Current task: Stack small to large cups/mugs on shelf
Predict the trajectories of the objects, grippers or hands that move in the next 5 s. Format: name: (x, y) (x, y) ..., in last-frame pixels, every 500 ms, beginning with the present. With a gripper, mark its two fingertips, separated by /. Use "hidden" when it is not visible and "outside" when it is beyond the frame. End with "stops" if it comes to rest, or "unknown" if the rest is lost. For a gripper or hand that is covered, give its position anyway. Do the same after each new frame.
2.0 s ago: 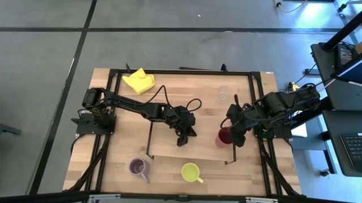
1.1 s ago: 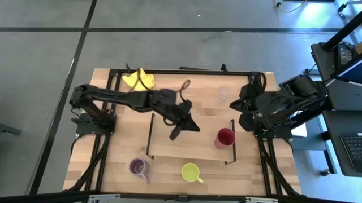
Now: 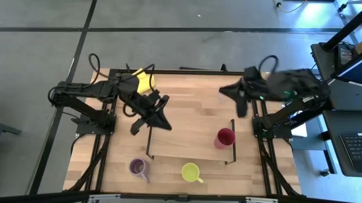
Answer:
clear glass cup: (223, 94) (223, 94) (223, 94) (223, 94) (223, 94) (220, 93) (206, 87) (190, 88) (182, 106) (177, 124) (177, 130)
robot's left gripper: (171, 129)/(171, 129) (163, 115)/(163, 115) (162, 100)/(162, 101) (163, 95)/(163, 95) (164, 93)/(164, 93) (165, 92)/(165, 92) (165, 90)/(165, 90) (160, 90)/(160, 90) (153, 88)/(152, 88) (154, 101)/(154, 101) (154, 106)/(154, 106)
robot's right gripper: (219, 91)/(220, 89) (229, 81)/(230, 80) (233, 82)/(236, 82) (229, 90)/(234, 90) (226, 91)/(230, 91) (224, 87)/(225, 87) (213, 82)/(213, 82) (191, 85)/(191, 85) (183, 100)/(183, 100) (176, 116)/(176, 116) (176, 126)/(176, 123)

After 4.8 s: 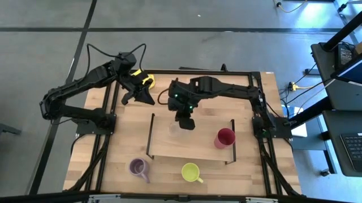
clear glass cup: (177, 129) (178, 133) (177, 134) (176, 135) (176, 135) (176, 135) (176, 134) (176, 134) (174, 136) (173, 137) (171, 139)
robot's left gripper: (154, 104)/(154, 104) (154, 108)/(154, 108) (153, 116)/(153, 117) (163, 122)/(162, 124) (171, 127)/(171, 130) (172, 127)/(172, 130) (173, 126)/(174, 129) (170, 124)/(171, 127) (170, 125)/(171, 129) stops
robot's right gripper: (176, 122)/(176, 120) (175, 127)/(175, 124) (174, 125)/(174, 122) (170, 102)/(172, 95) (186, 71)/(191, 64) (195, 64)/(200, 57) (197, 63)/(202, 56) (200, 59)/(205, 52) (201, 58)/(206, 51) (200, 64)/(205, 57) (195, 62)/(200, 56)

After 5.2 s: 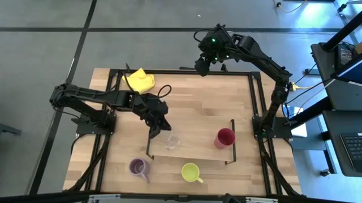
clear glass cup: (171, 140) (170, 142) (141, 115) (135, 122) (130, 128) (129, 132) (131, 134) stops
robot's left gripper: (171, 128)/(171, 129) (168, 129)/(168, 129) (141, 106)/(141, 106) (137, 115)/(137, 116) (129, 120)/(129, 121) (129, 123)/(129, 123) (131, 125)/(131, 125) stops
robot's right gripper: (195, 62)/(200, 56) (196, 62)/(201, 56) (198, 60)/(202, 54) (202, 75)/(205, 68) (204, 115)/(204, 105) (212, 158)/(210, 147) (201, 186)/(203, 175) (193, 196)/(195, 186) (187, 188)/(190, 179) stops

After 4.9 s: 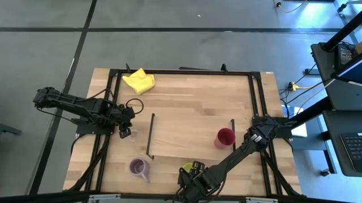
yellow-green mug: (191, 173) (191, 173) (192, 173) hidden (166, 157) (160, 144) (156, 129) (152, 110) (152, 93) (152, 97) (151, 107)
robot's right gripper: (187, 188)/(190, 179) (188, 183)/(189, 181) (190, 187)/(190, 186) (184, 190)/(184, 189) (166, 160)/(167, 160) (160, 147)/(160, 147) (155, 141)/(155, 140) (152, 111)/(153, 110) (149, 95)/(150, 95) (151, 101)/(151, 101) (151, 107)/(152, 105)

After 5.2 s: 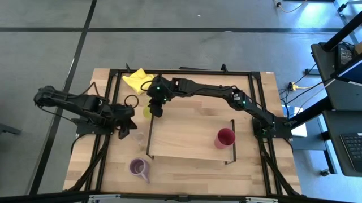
lavender mug: (139, 169) (139, 169) (139, 169) (139, 169) (138, 170) (135, 172) (142, 162) (164, 145) (183, 141) (188, 140) (191, 141)
robot's left gripper: (137, 128)/(137, 129) (128, 141)/(128, 142) (123, 160)/(123, 162) (129, 158)/(132, 161) (131, 160)/(134, 164) (134, 161)/(134, 162) (133, 149)/(133, 149) (162, 129)/(162, 130) (189, 127)/(189, 128) (189, 126)/(189, 127) (192, 128)/(192, 130)
robot's right gripper: (148, 107)/(149, 103) (143, 104)/(144, 98) (145, 99)/(146, 91) (153, 108)/(156, 97) (153, 109)/(156, 98) (157, 106)/(161, 95) (167, 99)/(171, 91) (199, 90)/(205, 86) (212, 89)/(218, 86) stops

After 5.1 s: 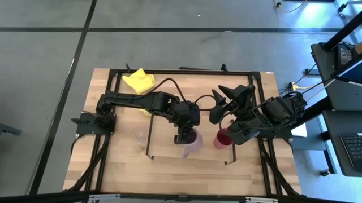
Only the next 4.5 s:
robot's left gripper: (192, 128)/(192, 130) (195, 128)/(194, 130) (194, 127)/(194, 130) (194, 128)/(194, 131) (193, 128)/(193, 132) (193, 122)/(193, 127) (180, 124)/(179, 128) (183, 133)/(183, 133) (184, 139)/(184, 139) (180, 140)/(180, 140)

